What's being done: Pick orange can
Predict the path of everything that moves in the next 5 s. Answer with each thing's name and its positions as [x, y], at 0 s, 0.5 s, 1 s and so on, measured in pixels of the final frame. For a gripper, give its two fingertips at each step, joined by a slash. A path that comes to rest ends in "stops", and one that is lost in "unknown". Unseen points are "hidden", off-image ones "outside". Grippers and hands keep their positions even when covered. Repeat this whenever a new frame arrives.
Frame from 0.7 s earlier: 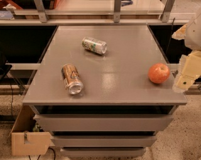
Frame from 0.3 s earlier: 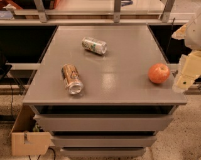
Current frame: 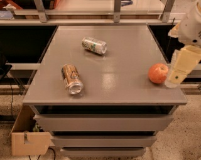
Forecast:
robot gripper: [170, 86]/[169, 34] [139, 77]/[149, 33] [128, 74]/[142, 32] [121, 72]/[136, 32] [104, 71]/[122, 32] [83, 74]/[102, 38] [67, 78]/[88, 45] [59, 80]/[82, 48] [51, 82]/[76, 52] [48, 85]/[74, 56] [46, 88]/[72, 60]

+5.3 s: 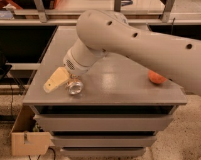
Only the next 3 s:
orange can: [72, 79] [70, 80] [68, 81] [72, 76] [76, 69] [79, 60] [81, 52]
robot gripper: [46, 91]/[73, 63] [54, 89]/[71, 71] [60, 88]/[70, 78] [64, 84]/[73, 74] [68, 77]/[78, 67] [70, 68]/[80, 58] [73, 61]/[82, 51]

